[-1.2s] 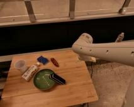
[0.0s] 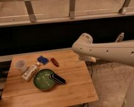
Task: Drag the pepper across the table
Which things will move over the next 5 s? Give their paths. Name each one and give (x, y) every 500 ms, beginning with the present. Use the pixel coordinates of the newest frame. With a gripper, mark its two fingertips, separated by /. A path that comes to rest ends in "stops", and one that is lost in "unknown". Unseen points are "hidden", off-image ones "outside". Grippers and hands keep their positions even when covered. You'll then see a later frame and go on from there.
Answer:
robot's right gripper: (78, 62)/(93, 60) (78, 62)/(93, 60) (77, 60)/(92, 58) (70, 57)/(85, 54) (62, 57)/(75, 53) (58, 58)/(70, 54) (62, 60)/(75, 56) (61, 61)/(72, 56) (53, 62)/(63, 55) (53, 63)/(63, 56) (53, 64)/(62, 57)

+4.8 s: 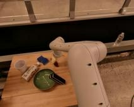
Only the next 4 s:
dark red pepper: (55, 62) (55, 62) (56, 62) (56, 62) (62, 61) (66, 62) (70, 62) (79, 63) (80, 63)
robot's right gripper: (53, 63)/(62, 57) (53, 64)/(61, 58) (55, 63)/(58, 61) (56, 62)/(57, 62) (63, 62)/(64, 62) (67, 63)/(67, 63) (71, 63)/(71, 62) (81, 62)/(81, 62) (80, 62)/(80, 62)

